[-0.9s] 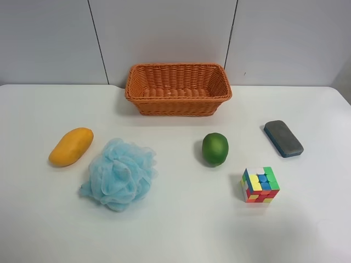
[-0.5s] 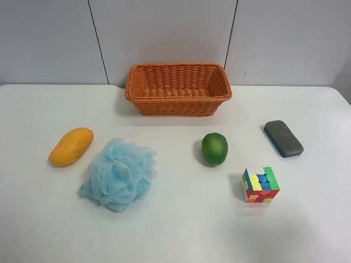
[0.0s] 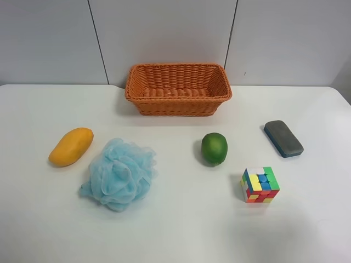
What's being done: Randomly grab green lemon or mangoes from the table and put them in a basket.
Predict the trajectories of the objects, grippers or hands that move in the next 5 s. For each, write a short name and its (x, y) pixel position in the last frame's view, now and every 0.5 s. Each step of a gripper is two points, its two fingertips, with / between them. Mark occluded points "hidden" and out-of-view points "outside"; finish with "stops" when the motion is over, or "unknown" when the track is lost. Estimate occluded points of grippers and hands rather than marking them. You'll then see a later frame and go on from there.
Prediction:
green lemon: (214, 149) (214, 149) (214, 149) (214, 149) (214, 149) (214, 149) (214, 149) (214, 149) (213, 150) (211, 128) (208, 82)
black robot gripper: outside outside outside (250, 69)/(307, 66) (221, 107)/(274, 99) (202, 136)/(248, 128) (197, 153)/(237, 144) (197, 160)/(231, 151) (199, 160)/(227, 153) (196, 136)/(224, 131) (192, 84)/(220, 84)

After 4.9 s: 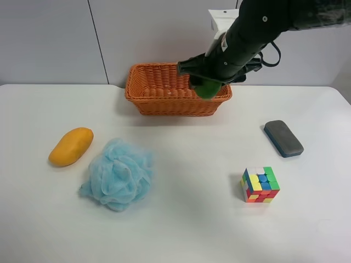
green lemon: (207, 85) (209, 70) (204, 79) (204, 86) (203, 88) (200, 87) stops
black robot gripper: (191, 89)/(220, 88) (195, 72)/(216, 72) (191, 80)/(210, 80) (189, 85)/(212, 84) (212, 82)/(243, 77) (250, 75)/(289, 65) (272, 71)/(316, 58) outside outside outside outside

